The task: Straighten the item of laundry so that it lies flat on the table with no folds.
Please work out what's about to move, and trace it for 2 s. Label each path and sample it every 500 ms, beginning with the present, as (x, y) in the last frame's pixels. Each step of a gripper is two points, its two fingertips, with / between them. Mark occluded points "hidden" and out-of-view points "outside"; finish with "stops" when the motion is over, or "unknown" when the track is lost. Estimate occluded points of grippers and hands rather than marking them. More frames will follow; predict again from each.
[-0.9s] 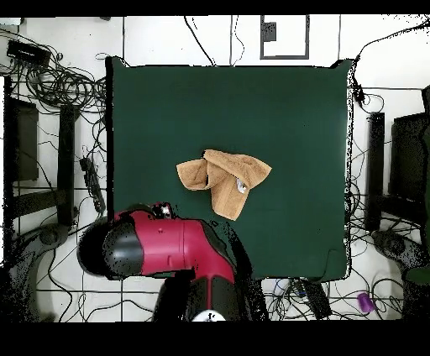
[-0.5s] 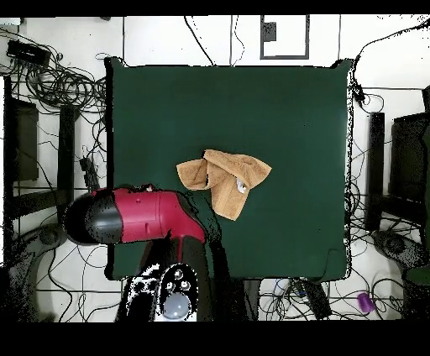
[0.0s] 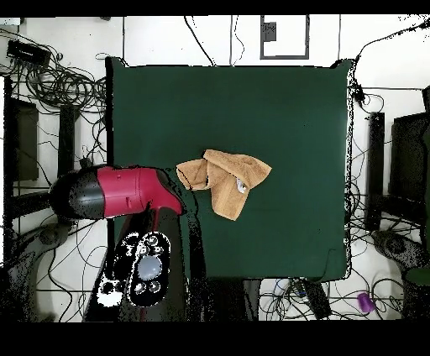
gripper: (128, 173)/(143, 171) (140, 153)/(155, 152) (170, 135)/(185, 135) (189, 122)/(205, 123) (201, 119)/(217, 120)

